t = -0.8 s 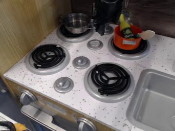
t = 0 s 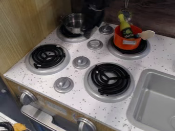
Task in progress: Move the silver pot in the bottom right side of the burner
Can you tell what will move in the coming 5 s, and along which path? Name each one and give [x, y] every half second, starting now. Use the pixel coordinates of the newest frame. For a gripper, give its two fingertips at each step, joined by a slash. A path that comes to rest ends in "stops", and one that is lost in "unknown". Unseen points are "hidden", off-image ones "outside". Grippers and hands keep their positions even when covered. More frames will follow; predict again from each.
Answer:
silver pot: [77, 24] [77, 24] [77, 24] [77, 24] [79, 25] [83, 27] [86, 28] [89, 31] [93, 36] [94, 44] [97, 51]
black robot gripper: [88, 38]/[85, 32] [70, 37]/[67, 30] [65, 35]/[62, 28] [66, 35]/[64, 28] [69, 36]/[69, 30] [73, 36]/[73, 30] [77, 35]/[77, 30] [88, 39]/[88, 33] [98, 46]/[97, 40] [104, 56]/[101, 50] [107, 65]/[104, 59]

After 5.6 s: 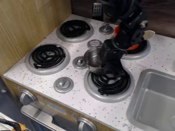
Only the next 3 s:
silver pot: [101, 60] [101, 62] [106, 63] stops
black robot gripper: [112, 75]/[107, 69] [112, 77]/[107, 71] [119, 78]/[114, 72] [121, 77]/[112, 63] [115, 61]/[107, 50] [94, 55]/[86, 45] [73, 48]/[65, 40]

